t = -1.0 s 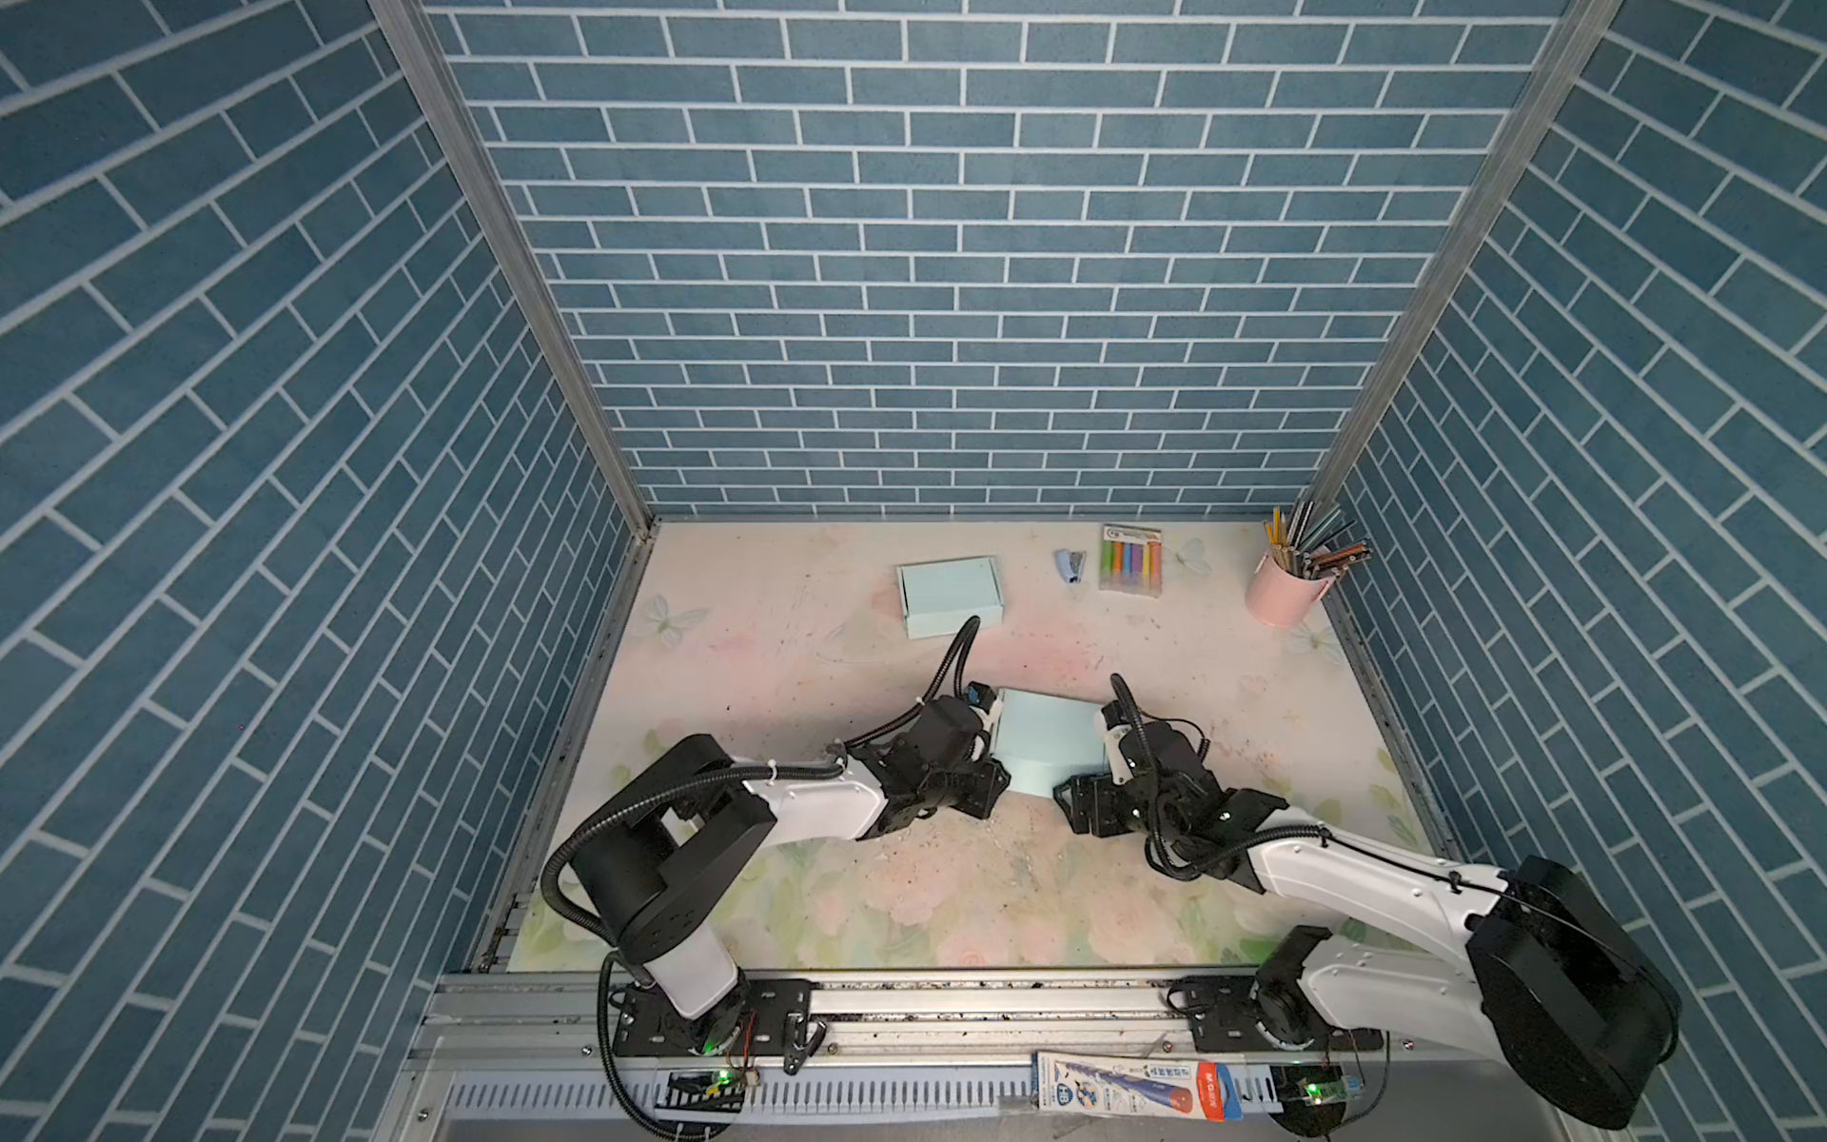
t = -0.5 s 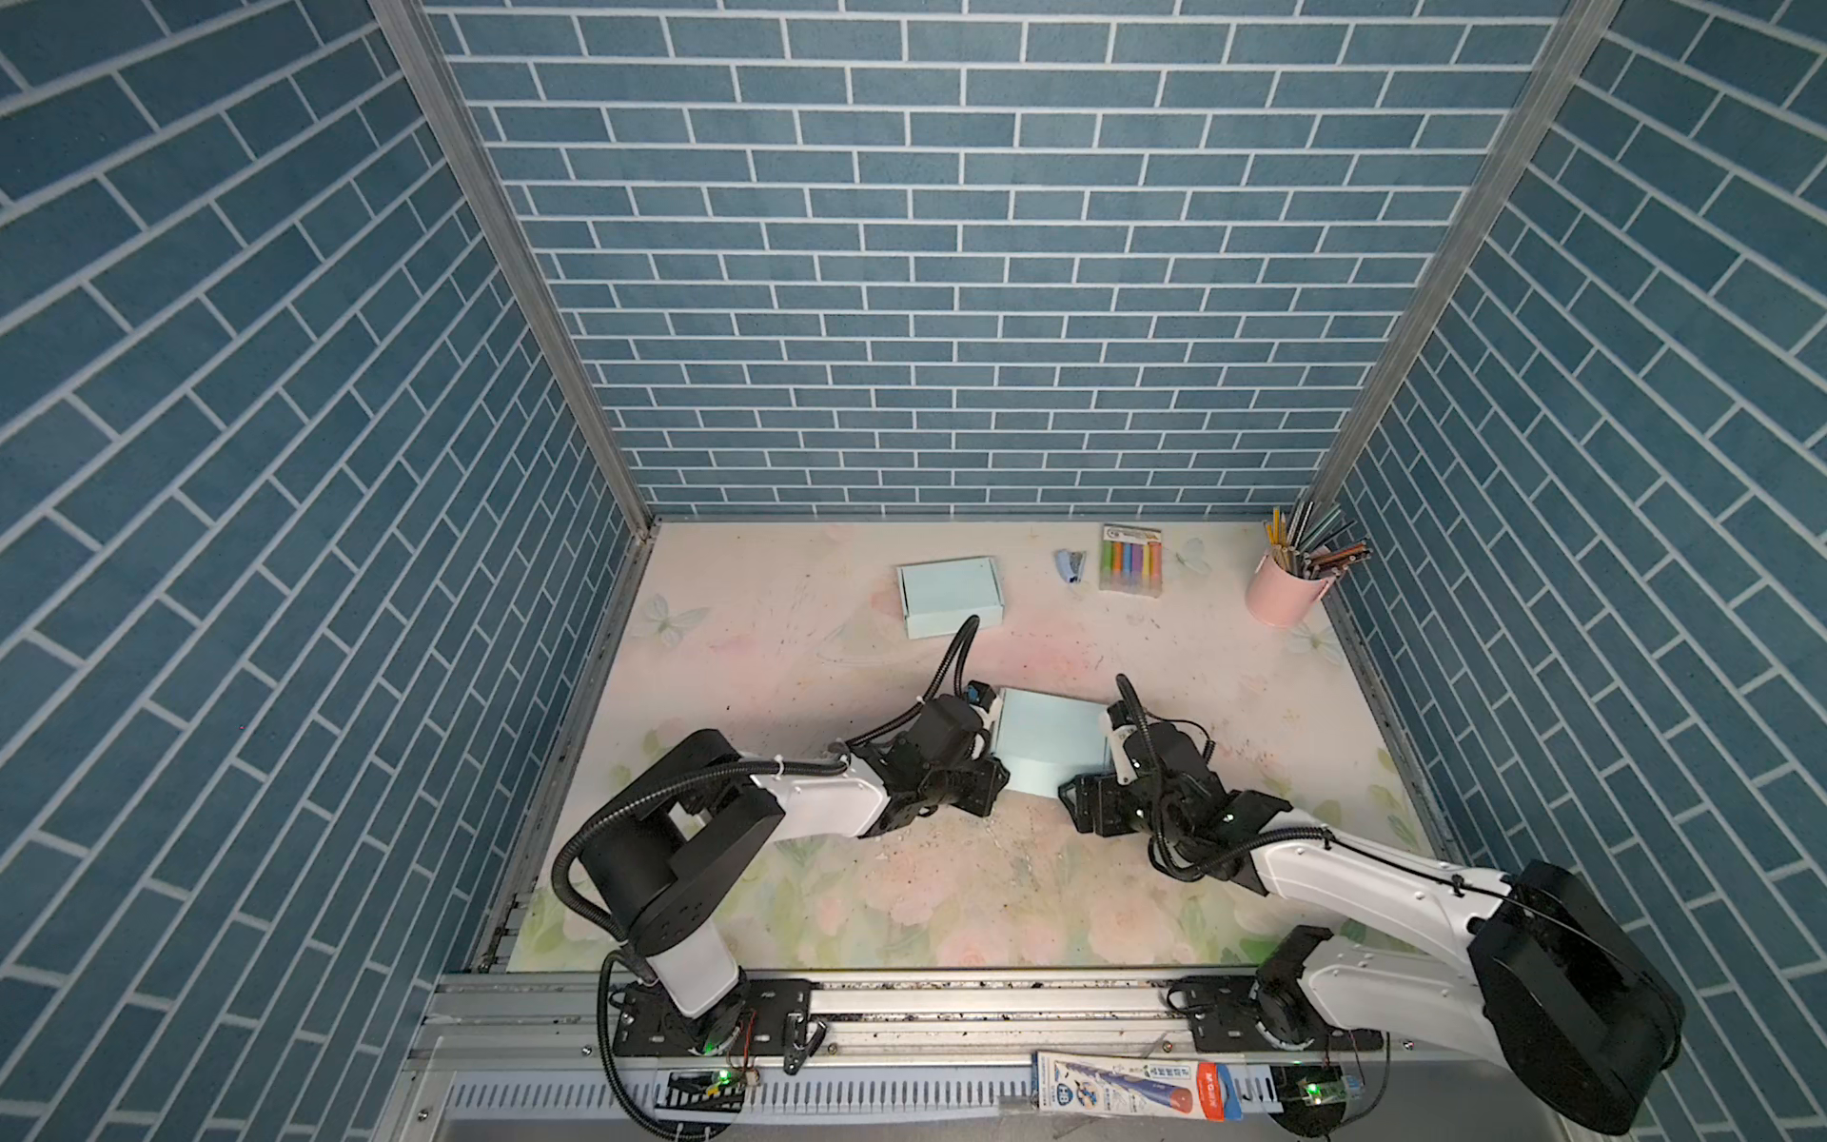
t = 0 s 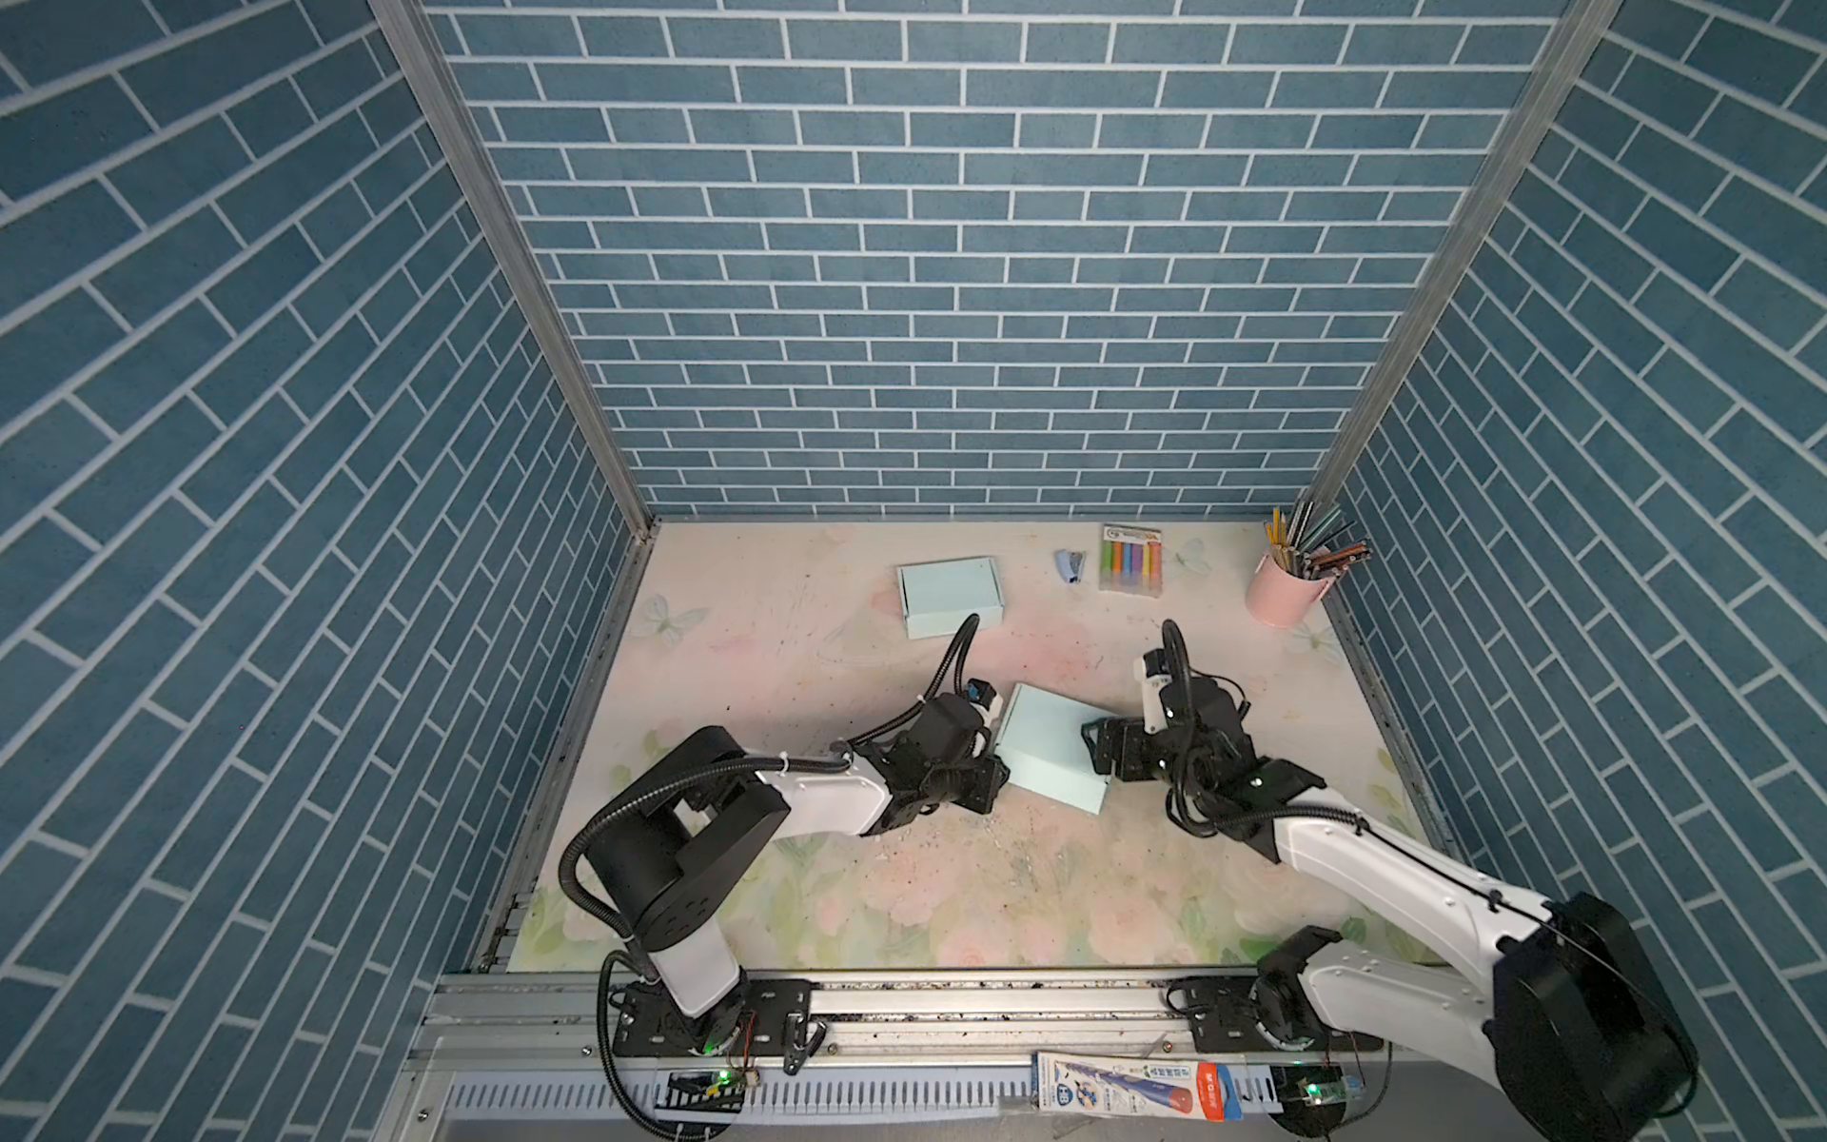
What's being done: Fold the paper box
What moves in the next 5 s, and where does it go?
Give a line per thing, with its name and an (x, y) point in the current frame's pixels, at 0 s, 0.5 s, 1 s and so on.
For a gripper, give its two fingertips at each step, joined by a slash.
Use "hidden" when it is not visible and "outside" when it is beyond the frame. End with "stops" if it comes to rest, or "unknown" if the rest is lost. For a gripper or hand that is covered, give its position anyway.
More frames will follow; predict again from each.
robot's left gripper: (990, 767)/(1007, 773) (993, 761)/(1010, 767) (980, 752)/(999, 759) (974, 748)/(997, 755) (993, 799)/(1001, 803) (1031, 807)/(1036, 809) (1038, 807)/(1046, 811) (1008, 804)/(1011, 805) (1025, 796)/(1025, 796) (1035, 788)/(1035, 788) (1018, 799)/(1020, 798)
robot's right gripper: (1084, 729)/(1140, 727) (1063, 712)/(1112, 706) (1050, 718)/(1087, 710) (1042, 730)/(1075, 724) (1048, 722)/(1082, 717) (1048, 743)/(1082, 740) (1049, 740)/(1085, 736) (1070, 710)/(1116, 706) (1053, 737)/(1092, 737) (1042, 740)/(1079, 735) (1048, 722)/(1088, 721)

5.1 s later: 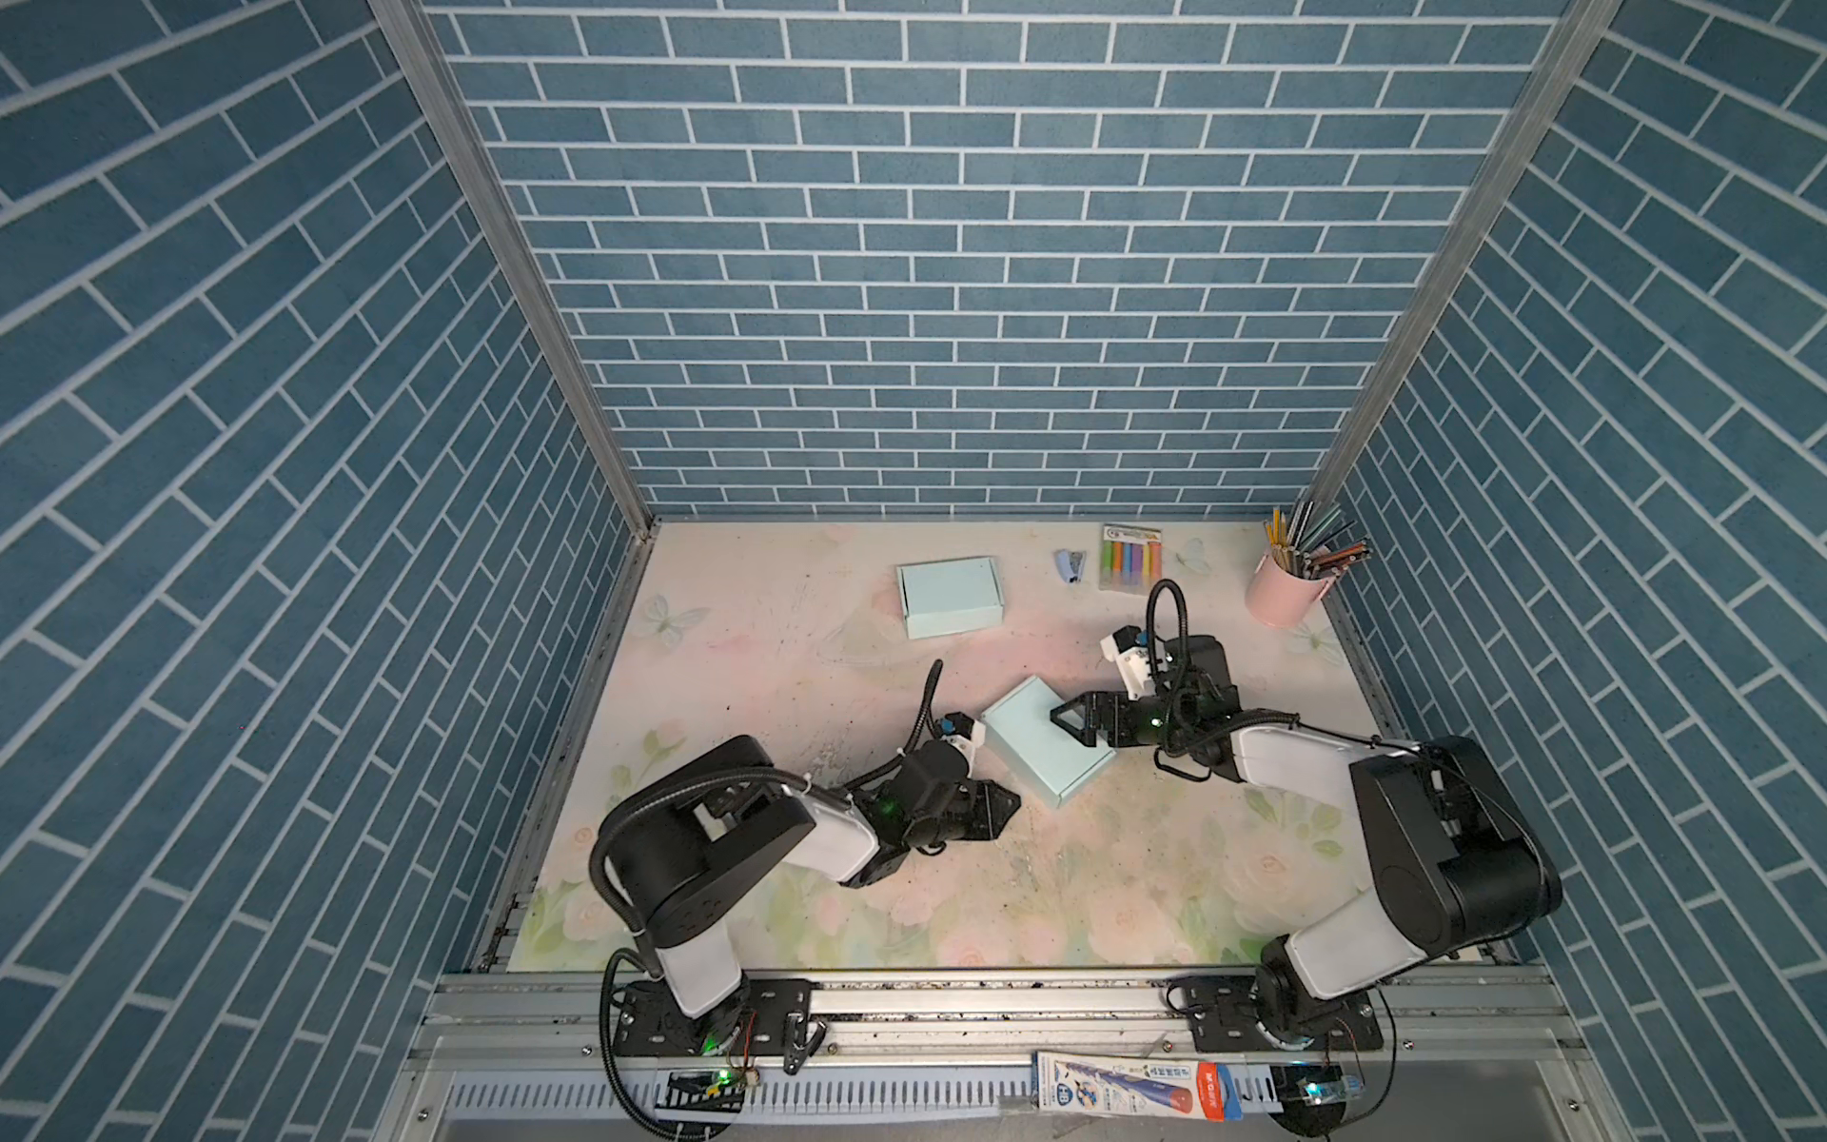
light blue paper box: (1048, 739) (1048, 739) (1048, 739) (1029, 741) (998, 743) (973, 745) stops
robot's left gripper: (1008, 800)/(1018, 800) (977, 679)/(1007, 679) (988, 689)/(1016, 688) (977, 718)/(1004, 717) (943, 739)/(970, 736) (914, 751)/(941, 748) (847, 718)/(900, 713) (727, 706)/(795, 698) (698, 696)/(762, 685) (700, 676)/(763, 666) (701, 675)/(765, 665)
robot's right gripper: (1052, 715)/(1094, 715) (1094, 759)/(1140, 759) (1076, 786)/(1108, 797) (1054, 748)/(1088, 754) (1010, 738)/(1048, 735) (985, 745)/(1021, 739) (1057, 704)/(1112, 699) (1214, 699)/(1291, 714) (1227, 693)/(1300, 708) (1228, 666)/(1301, 680) (1228, 666)/(1300, 681)

